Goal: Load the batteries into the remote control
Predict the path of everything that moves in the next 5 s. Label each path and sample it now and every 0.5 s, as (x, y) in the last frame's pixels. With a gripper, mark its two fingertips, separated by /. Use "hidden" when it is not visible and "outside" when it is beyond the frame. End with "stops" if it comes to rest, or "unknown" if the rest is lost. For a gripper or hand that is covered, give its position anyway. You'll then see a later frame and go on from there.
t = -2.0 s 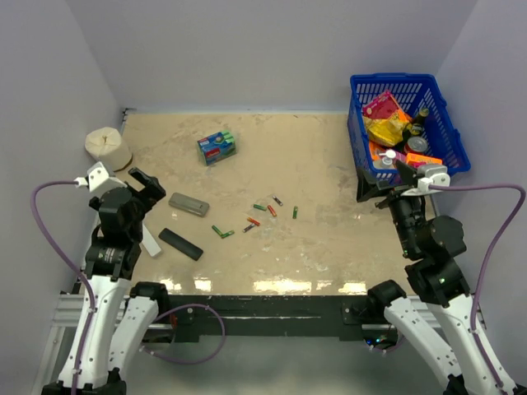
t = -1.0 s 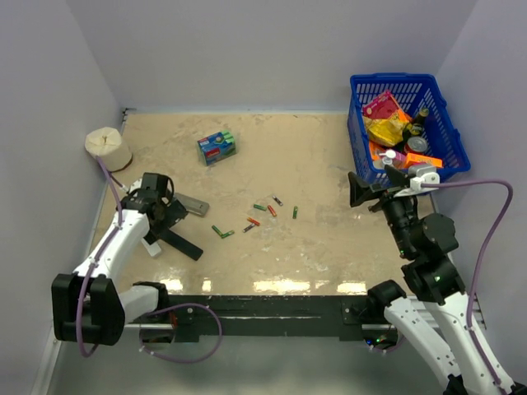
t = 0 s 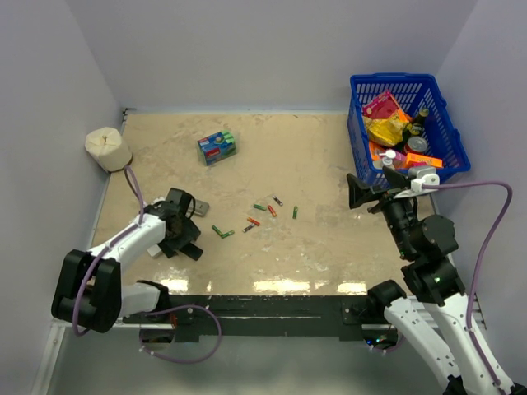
black remote control: (180, 244) (180, 242) (179, 228) (213, 210) (248, 210) (262, 216) (264, 216) (265, 216) (265, 199) (247, 181) (239, 186)
black battery cover: (194, 252) (192, 249) (186, 237) (220, 202) (259, 196) (276, 206) (278, 207) hidden hidden hidden hidden
robot's left gripper: (176, 253)/(193, 239) (180, 252)/(190, 244) (174, 230)/(186, 225) (201, 206)/(213, 208) (240, 211)/(246, 222) (257, 214)/(258, 226) (258, 215)/(259, 228) (258, 214)/(259, 228) (200, 175)/(228, 184) (216, 183)/(226, 174) (228, 180)/(230, 168)
robot's right gripper: (348, 173)/(381, 165) (342, 175)/(374, 166) (321, 180)/(350, 168) (295, 187)/(316, 172) (289, 208)/(296, 181) (281, 221)/(278, 191) (275, 225)/(271, 204) (274, 221)/(272, 208) (274, 206)/(278, 194) (254, 192)/(261, 181) (242, 197)/(249, 187)

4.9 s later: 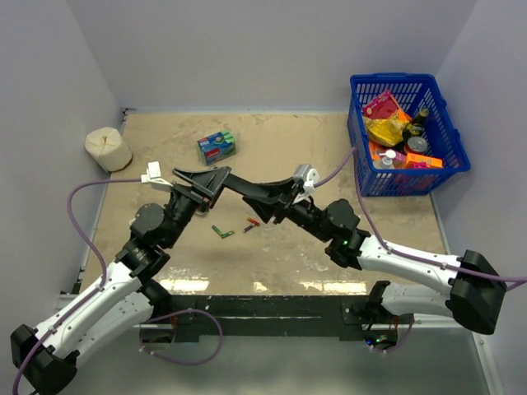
black remote control: (240, 185) (234, 189) (231, 191) (231, 186) (231, 185) (231, 184) (231, 184) (230, 184) (228, 183) (199, 157) (185, 156)
robot's left gripper: (226, 179)/(229, 167) (229, 182)/(231, 176) (228, 179)/(229, 178) (228, 176)/(231, 176) (231, 176)/(233, 175) (231, 175)/(234, 175) (231, 175)/(234, 174) (229, 174)/(232, 174) (225, 173)/(228, 173) (192, 141)/(194, 140) (178, 144)/(181, 143)
robot's right gripper: (244, 195)/(252, 185) (238, 201)/(246, 191) (237, 214)/(256, 190) (235, 210)/(253, 190) (236, 209)/(252, 192) (236, 205)/(246, 195) (234, 204)/(245, 191) (235, 202)/(243, 193) (234, 206)/(242, 196) (250, 233)/(256, 223) (266, 245)/(273, 237)

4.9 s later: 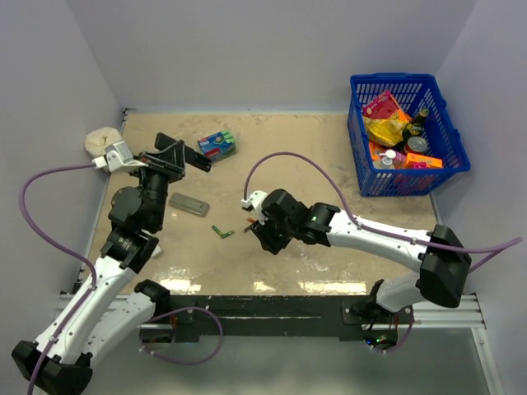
black remote control: (183, 152) (198, 181) (212, 203) (222, 205) (226, 214) (228, 223) (227, 227) (226, 229) (226, 230) (227, 229) (231, 225)
robot's left gripper: (176, 141)/(179, 140) (196, 178)/(199, 178) (212, 191)/(215, 192) (222, 194)/(225, 194) (232, 201)/(234, 202) (232, 216)/(234, 217) (229, 216)/(230, 217) (227, 218)/(229, 219) (228, 219)/(229, 220) (228, 219)/(230, 219) (231, 214)/(233, 214)
robot's right gripper: (265, 245)/(271, 237) (281, 251)/(289, 245) (274, 246)/(290, 235) (280, 216)/(306, 205) (290, 209)/(314, 205) (280, 201)/(288, 199) (270, 206)/(273, 205) (270, 208)/(273, 207) (269, 207)/(271, 206) (269, 207)/(272, 205) (276, 206)/(277, 205)

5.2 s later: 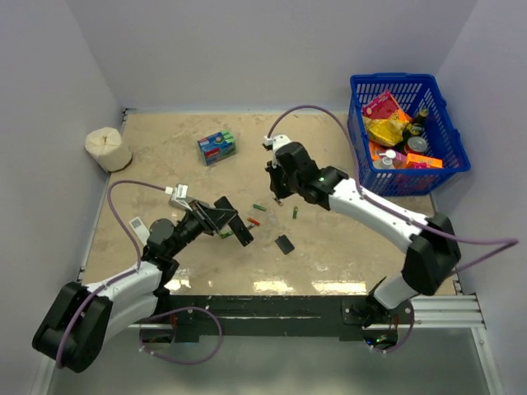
black remote control: (234, 221) (238, 203) (237, 196) (234, 194) (234, 192) (234, 192) (233, 191) (232, 189) (231, 188) (233, 192) (237, 192)
red-orange battery: (273, 193) (258, 196) (249, 197) (245, 199) (244, 201) (245, 201) (245, 202) (244, 202) (244, 200) (246, 205) (248, 205)
robot's left gripper: (234, 209)/(236, 209) (238, 190)/(239, 190) (236, 184)/(236, 184) (234, 181)/(235, 181) (234, 180)/(235, 180) (234, 179)/(235, 179) (233, 179)/(233, 178) (232, 178)/(233, 178) (230, 177)/(231, 177) (232, 180)/(232, 179) (237, 180)/(238, 179)
robot's right gripper: (273, 187)/(273, 187) (252, 188)/(252, 188) (246, 194)/(247, 194) (241, 201)/(242, 200) (243, 198)/(244, 198) (243, 200)/(243, 200) (244, 202)/(245, 201) (243, 206)/(247, 201) (242, 211)/(249, 200) (239, 192)/(252, 170) (249, 211)/(248, 194)

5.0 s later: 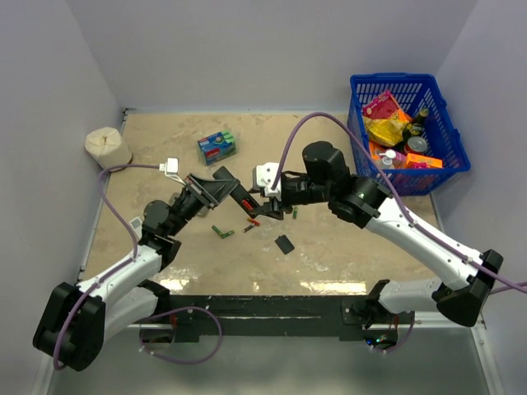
black remote control: (237, 192) (239, 191) (240, 191) (241, 192) (242, 192) (243, 192) (243, 191) (240, 192) (240, 189) (231, 175) (232, 180)
red-orange battery: (248, 205) (249, 206) (251, 206) (251, 208) (252, 208) (253, 209) (253, 209) (252, 210) (252, 208) (245, 191) (243, 196)
robot's left gripper: (237, 180)/(238, 179) (240, 179)/(241, 179) (241, 179)/(241, 179) (242, 179)/(242, 179) (242, 179)/(243, 179) (244, 179)/(245, 179) (243, 179)/(244, 178) (239, 179)/(239, 178) (241, 177)/(241, 176) (234, 162)/(233, 162) (229, 166)/(230, 166)
robot's right gripper: (250, 210)/(249, 192) (245, 212)/(243, 202) (243, 206)/(242, 196) (248, 199)/(247, 191) (246, 205)/(245, 197) (245, 206)/(244, 203) (244, 206)/(244, 204) (244, 204)/(244, 201) (242, 206)/(242, 205) (248, 228)/(248, 227) (254, 223)/(252, 206)

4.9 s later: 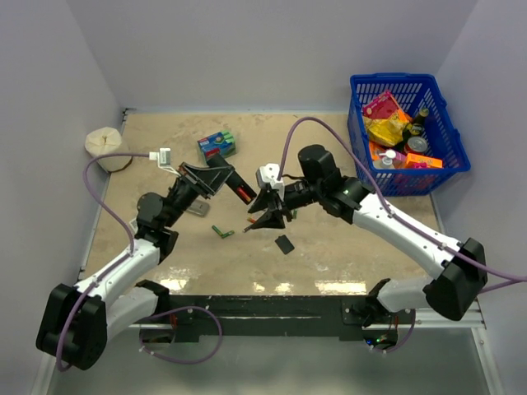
black remote control: (232, 179) (230, 186) (230, 187) (230, 187) (228, 187) (211, 190) (206, 202) (206, 205) (206, 206) (208, 207) (214, 207)
red-orange battery: (244, 194) (240, 202) (242, 204) (242, 204) (240, 202) (223, 204) (217, 217) (216, 220) (216, 221) (218, 222) (224, 222)
robot's left gripper: (231, 166)/(232, 166) (231, 173)/(232, 174) (233, 175)/(234, 177) (233, 174)/(233, 176) (232, 173)/(232, 174) (209, 178)/(211, 178) (204, 193)/(206, 192) (204, 195)/(206, 194) (204, 195)/(206, 194) (205, 194)/(207, 193) (213, 200)/(215, 199)
robot's right gripper: (252, 226)/(249, 212) (251, 206)/(259, 180) (242, 203)/(247, 185) (238, 207)/(239, 201) (238, 214)/(241, 199) (255, 203)/(271, 187) (261, 222)/(268, 213) (260, 228)/(264, 221) (257, 226)/(260, 220) (258, 222)/(258, 222) (263, 213)/(263, 213)

